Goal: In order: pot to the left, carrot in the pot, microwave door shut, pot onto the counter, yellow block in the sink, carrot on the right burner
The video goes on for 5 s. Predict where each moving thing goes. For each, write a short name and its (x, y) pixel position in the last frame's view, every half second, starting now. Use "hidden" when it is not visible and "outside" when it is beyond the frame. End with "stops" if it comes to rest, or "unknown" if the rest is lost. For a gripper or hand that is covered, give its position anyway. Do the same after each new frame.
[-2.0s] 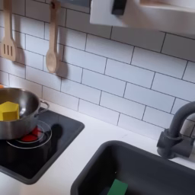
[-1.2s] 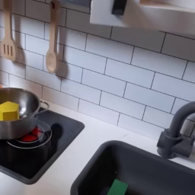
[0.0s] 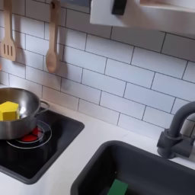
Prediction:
orange toy carrot: (0, 67) (2, 73) (5, 84) (15, 90) (12, 102) (15, 104) (19, 106) stops
gripper: outside outside outside (8, 85) (11, 88) (12, 92) (14, 94) (16, 100) (16, 100) (14, 102) (11, 101)

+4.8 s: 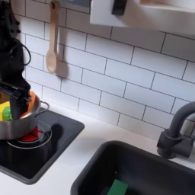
gripper: (10, 100) (12, 105) (19, 111) (31, 121) (55, 133) (77, 142) (96, 145) (106, 129) (102, 116) (99, 107) (98, 101)

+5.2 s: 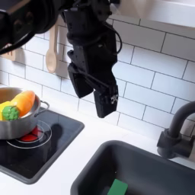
white microwave door: (148, 9) (149, 9) (151, 8) (152, 7) (153, 7) stops
gripper: (100, 97) (103, 91) (106, 87) (108, 85) (110, 83) (112, 82) (114, 80) (114, 80) (89, 88) (55, 82) (31, 78)

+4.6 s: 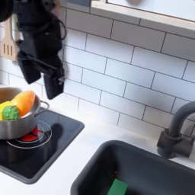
orange toy carrot: (19, 106) (19, 106) (19, 106) (19, 106) (19, 106) (19, 106) (17, 116) stops
gripper: (48, 80) (29, 79) (24, 83) (15, 87) (15, 91) (19, 96) (20, 98) (20, 98) (11, 104) (7, 103) (7, 103)

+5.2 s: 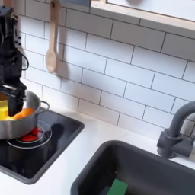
orange toy carrot: (17, 116) (17, 116) (15, 116) (9, 115) (4, 113) (2, 109) (1, 108) (2, 109) (2, 110) (5, 110) (10, 112)
steel pot: (10, 113) (10, 113) (9, 113) (6, 112) (3, 110) (2, 108) (1, 107) (1, 108) (2, 109) (3, 109) (5, 112)
gripper: (7, 101) (3, 98) outside outside outside outside outside outside outside outside outside

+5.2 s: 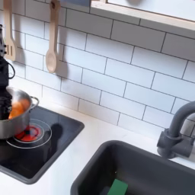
orange toy carrot: (12, 113) (21, 118) (31, 124) (43, 131) (55, 139) (65, 145) (69, 151) (68, 154) (67, 154) (67, 154) (62, 153)
steel pot: (5, 113) (10, 117) (18, 123) (28, 130) (39, 137) (49, 144) (54, 150) (54, 151) (54, 152) (54, 152) (49, 150)
yellow block: hidden (1, 119) (9, 122) (20, 129) (33, 136) (42, 143) (48, 146) (49, 146) (49, 145) (49, 144) (45, 143)
gripper: outside (2, 115) (12, 121) (23, 126) (35, 135) (43, 141) (53, 149) (57, 151) (53, 134) (47, 126) (45, 128)

